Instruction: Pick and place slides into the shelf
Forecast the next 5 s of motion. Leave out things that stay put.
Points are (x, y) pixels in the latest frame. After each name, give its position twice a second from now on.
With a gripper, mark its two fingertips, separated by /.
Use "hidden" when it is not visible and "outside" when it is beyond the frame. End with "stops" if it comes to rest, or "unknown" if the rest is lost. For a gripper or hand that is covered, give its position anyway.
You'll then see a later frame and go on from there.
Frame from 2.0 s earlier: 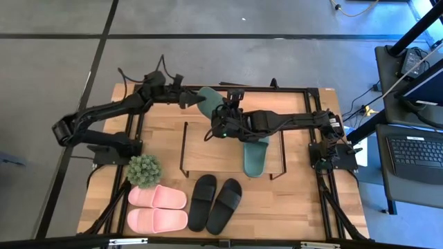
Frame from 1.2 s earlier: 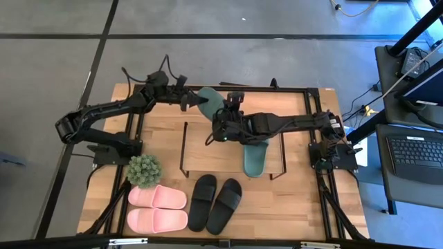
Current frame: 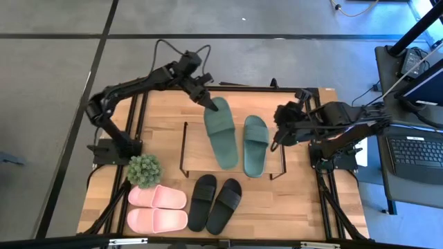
green slide sandal: (221, 133) (230, 142) (230, 146) (231, 145) (232, 144) (232, 139) stops
robot's left gripper: (218, 110)/(218, 110) (229, 119)/(229, 119) (231, 124)/(231, 124) (230, 124)/(230, 124) (230, 122)/(231, 123) (229, 118)/(230, 118) (229, 117)/(230, 118) (230, 115)/(232, 117) (226, 102)/(229, 105) (231, 111)/(230, 118) (225, 133)/(227, 143)
robot's right gripper: (277, 112)/(279, 108) (285, 122)/(287, 118) (286, 122)/(288, 119) (286, 122)/(288, 119) (286, 123)/(288, 119) (286, 124)/(288, 120) (286, 124)/(288, 120) (286, 124)/(288, 120) (286, 125)/(288, 121) (286, 125)/(287, 121) (282, 125)/(284, 122)

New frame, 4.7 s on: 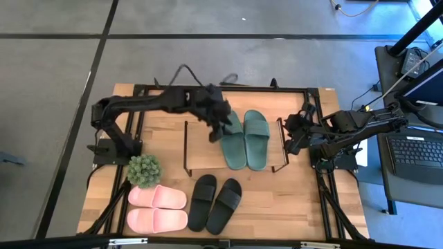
robot's left gripper: (232, 126)/(232, 135) (220, 136)/(222, 146) (213, 129)/(216, 140) (202, 121)/(207, 131) (202, 115)/(207, 125) (201, 112)/(206, 121) (205, 113)/(209, 122) (208, 108)/(213, 118) (211, 108)/(215, 118) (208, 106)/(212, 117) (210, 128)/(212, 140)

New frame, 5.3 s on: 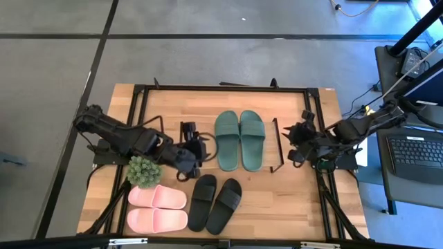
black slide sandal: (202, 203) (202, 203) (202, 203) (202, 203) (202, 203) (202, 203) (204, 203) (204, 203) (204, 203) (204, 199) (204, 194)
robot's left gripper: (209, 140)/(211, 153) (216, 168)/(215, 181) (215, 192)/(212, 203) (212, 200)/(210, 210) (209, 191)/(207, 201) (209, 189)/(207, 199) (210, 190)/(208, 200) (210, 191)/(208, 199) (210, 192)/(210, 192) (211, 186)/(211, 186) (209, 177)/(209, 177)
robot's right gripper: (282, 133)/(284, 129) (279, 152)/(279, 147) (280, 162)/(280, 157) (277, 165)/(277, 160) stops

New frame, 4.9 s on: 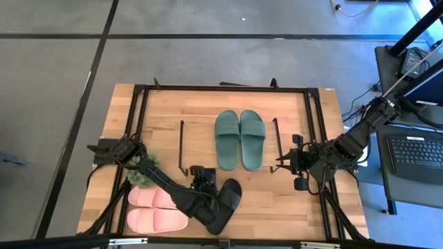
black slide sandal: (204, 194) (204, 192) (204, 192) (204, 192) (204, 193) (204, 193) (204, 190) (202, 181) (200, 176) (199, 176) (198, 167)
robot's left gripper: (209, 178)/(209, 178) (208, 177)/(209, 179) (208, 177)/(209, 184) (206, 177)/(207, 185) (201, 200)/(201, 210) (205, 225)/(204, 235) (207, 218)/(206, 228) (213, 198)/(213, 206) (208, 187)/(208, 195) (206, 194)/(207, 202) (220, 177)/(221, 185)

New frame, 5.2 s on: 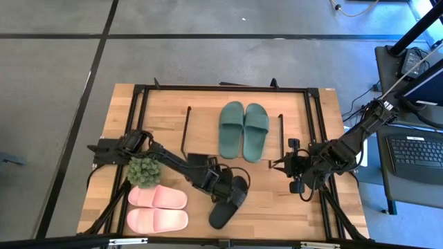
black slide sandal: (197, 161) (197, 162) (197, 162) (197, 162) (197, 162) (197, 159) (199, 149) (200, 145) stops
robot's left gripper: (221, 173)/(222, 182) (217, 180)/(218, 189) (196, 185)/(196, 194) (196, 185)/(195, 194) (197, 188)/(196, 197) (195, 180)/(194, 189) (198, 171)/(198, 179) (197, 174)/(197, 182) (203, 187)/(203, 196) (223, 195)/(222, 204) (226, 191)/(223, 199)

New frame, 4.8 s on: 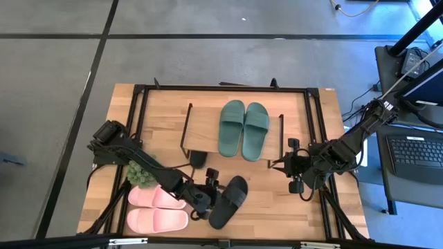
black slide sandal: (228, 202) (228, 202) (229, 201) (227, 196) (223, 188) (220, 178) (222, 172) stops
robot's left gripper: (226, 190)/(224, 198) (228, 194)/(226, 201) (230, 185)/(228, 191) (230, 186)/(230, 187) (225, 172)/(225, 172) (219, 164)/(219, 164) (218, 160)/(219, 161) (218, 162)/(219, 163) (217, 160)/(220, 166) (220, 182)/(221, 190) (241, 187)/(239, 195)

